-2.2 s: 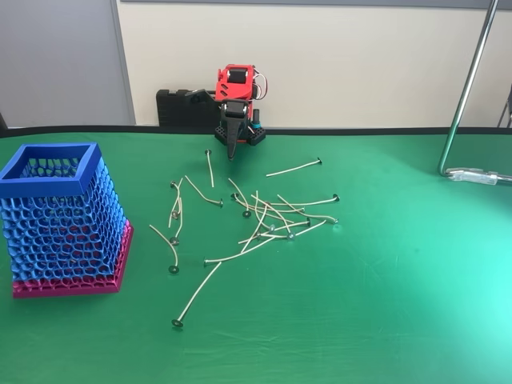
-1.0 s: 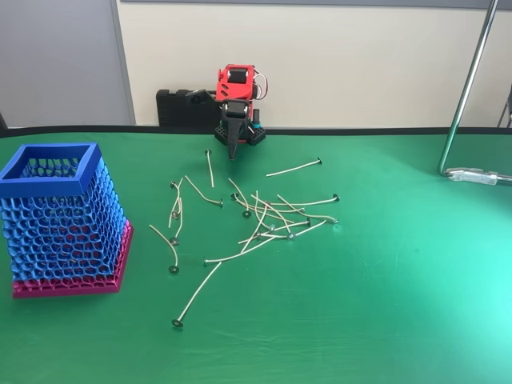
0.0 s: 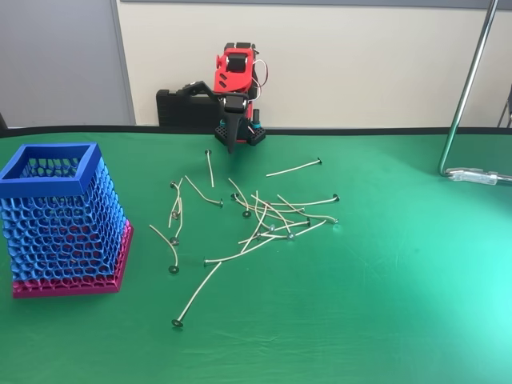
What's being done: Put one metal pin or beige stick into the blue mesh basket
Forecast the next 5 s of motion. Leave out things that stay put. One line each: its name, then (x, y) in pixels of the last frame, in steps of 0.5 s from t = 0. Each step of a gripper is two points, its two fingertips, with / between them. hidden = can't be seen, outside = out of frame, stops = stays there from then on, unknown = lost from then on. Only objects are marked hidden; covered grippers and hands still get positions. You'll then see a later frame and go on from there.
black robot gripper: (230, 153)/(231, 150) (228, 152)/(229, 149) (234, 157)/(234, 154) (239, 171)/(239, 166) (241, 188)/(241, 182) (240, 198)/(240, 190) (241, 208)/(241, 197) (245, 213)/(245, 202) (245, 215)/(245, 205) (247, 214)/(247, 207) (247, 212)/(247, 209)

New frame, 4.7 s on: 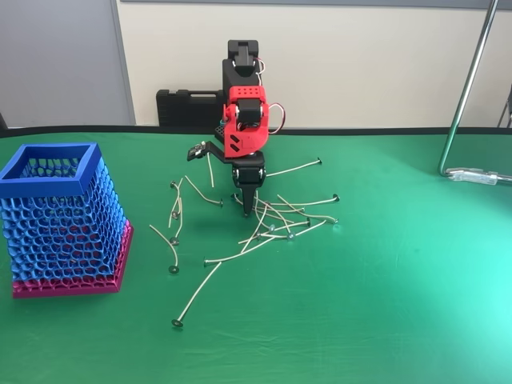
beige wick with metal base: (242, 197) (241, 195) (240, 193) (241, 179) (238, 143) (195, 94) (144, 52) (91, 57) (58, 101) (70, 150) (60, 148)
black robot gripper: (247, 214)/(247, 208) (247, 212)/(247, 208) (245, 209)/(245, 206) (247, 192)/(247, 188) (242, 153)/(242, 150) (195, 100)/(196, 99) (147, 46)/(149, 48) (106, 18)/(107, 22) (72, 67)/(73, 71) (73, 121)/(74, 125) (60, 115)/(61, 120)

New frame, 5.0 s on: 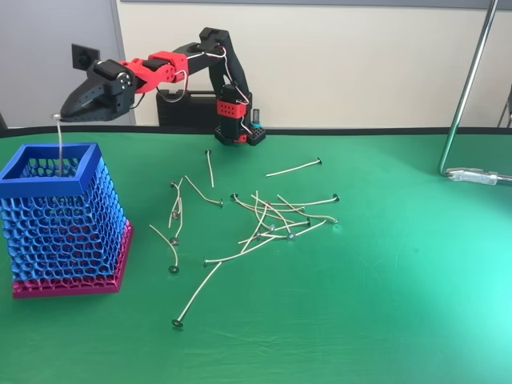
black robot gripper: (60, 115)/(61, 120) (54, 84)/(59, 118) (63, 106)/(64, 110) (131, 103)/(132, 106) (199, 100)/(200, 102) (230, 108)/(230, 109) (235, 130)/(235, 129) (236, 152)/(236, 150) (237, 156)/(237, 153) (239, 159)/(239, 156) (239, 160)/(239, 157)

